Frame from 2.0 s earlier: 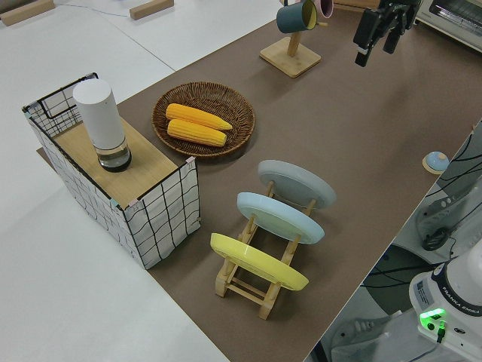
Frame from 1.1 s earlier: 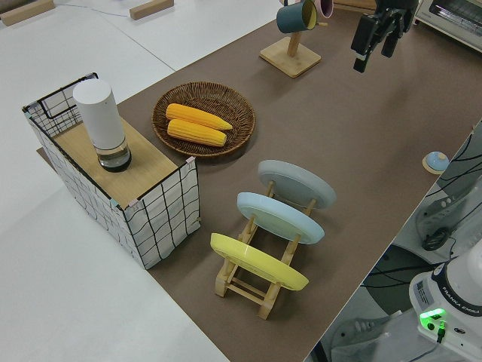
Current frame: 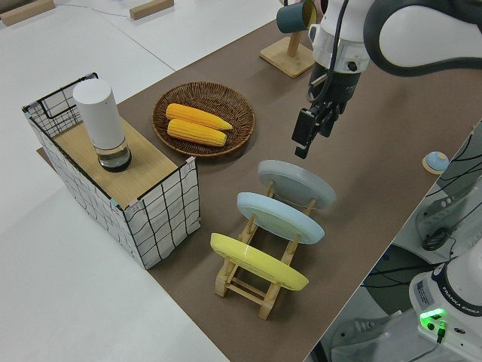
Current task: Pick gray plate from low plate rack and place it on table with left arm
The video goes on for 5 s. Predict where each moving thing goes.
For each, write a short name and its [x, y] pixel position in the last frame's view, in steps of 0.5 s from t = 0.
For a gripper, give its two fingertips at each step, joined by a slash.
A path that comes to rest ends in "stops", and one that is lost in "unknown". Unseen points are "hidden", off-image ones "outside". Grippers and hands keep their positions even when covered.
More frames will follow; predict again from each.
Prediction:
gray plate: [297, 185] [297, 185] [297, 185] [297, 183] [298, 181] [303, 173] [312, 158] [321, 143] [336, 127] [353, 110] [371, 93]
robot's left gripper: [325, 130]/[303, 149] [308, 161]/[287, 181] [304, 168]/[284, 188] [303, 170]/[284, 189] [297, 178]/[289, 186] [293, 181]/[292, 182] [295, 179]/[293, 180] [309, 148]/[307, 149] [331, 125]/[329, 126] [349, 109]/[348, 110] [364, 94]/[363, 96]

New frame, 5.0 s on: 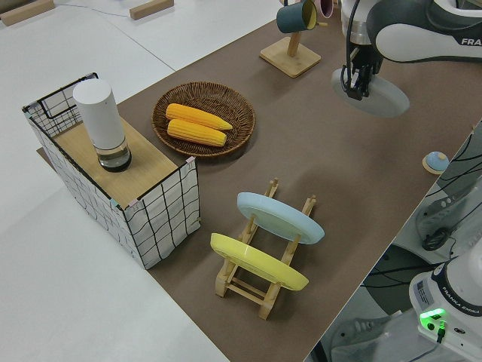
gray plate: [371, 93] [365, 102] [358, 115] [351, 129] [343, 143] [339, 149] [336, 153] [334, 157] stops
robot's left gripper: [364, 94]/[363, 96] [356, 107]/[355, 108] [341, 131]/[339, 133] [334, 146]/[332, 148] [335, 147]/[333, 149] [341, 145]/[329, 156] [339, 142]/[314, 164] [325, 141]/[300, 162] [318, 111]/[294, 129] [327, 71]/[300, 88] [339, 54]/[311, 71]

